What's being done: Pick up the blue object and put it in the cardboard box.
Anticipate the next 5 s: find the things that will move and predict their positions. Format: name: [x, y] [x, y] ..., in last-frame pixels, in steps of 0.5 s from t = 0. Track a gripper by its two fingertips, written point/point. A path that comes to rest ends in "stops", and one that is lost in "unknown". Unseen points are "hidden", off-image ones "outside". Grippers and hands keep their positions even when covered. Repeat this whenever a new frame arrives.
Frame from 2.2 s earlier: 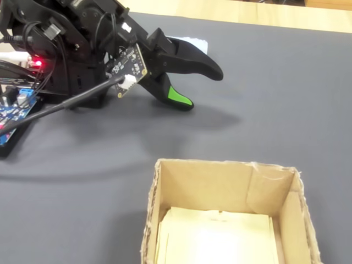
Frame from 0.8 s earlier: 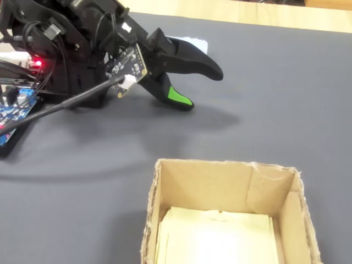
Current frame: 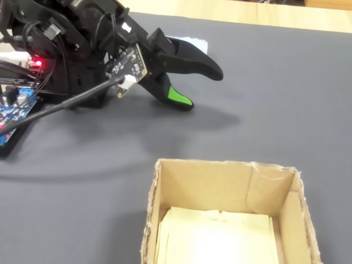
black robot gripper: [192, 107]/[221, 78] [192, 107]/[221, 78] [192, 107]/[221, 78] [192, 107]/[221, 78] [192, 103]/[220, 70] [185, 94]/[208, 59] [180, 75]/[197, 44] [181, 54]/[192, 26] [182, 52]/[190, 25] [179, 60]/[191, 36] [180, 68]/[190, 43]

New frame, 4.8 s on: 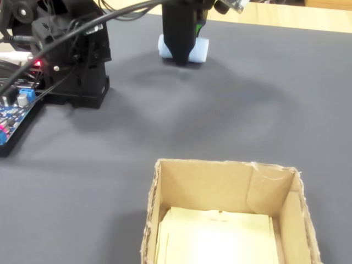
light blue thread spool: [184, 48] [179, 54] [218, 52] [251, 48] [244, 80] [210, 126] [222, 176] [230, 249] [202, 234] stops
black robot gripper: [181, 65]/[192, 40] [178, 73]/[188, 49] [214, 74]/[230, 50] [251, 73]/[273, 48] [250, 105]/[270, 86] [217, 156]/[227, 145] [223, 184]/[239, 183] [226, 185]/[261, 171] [243, 144]/[285, 116] [214, 131]/[252, 104] [185, 117]/[219, 92]

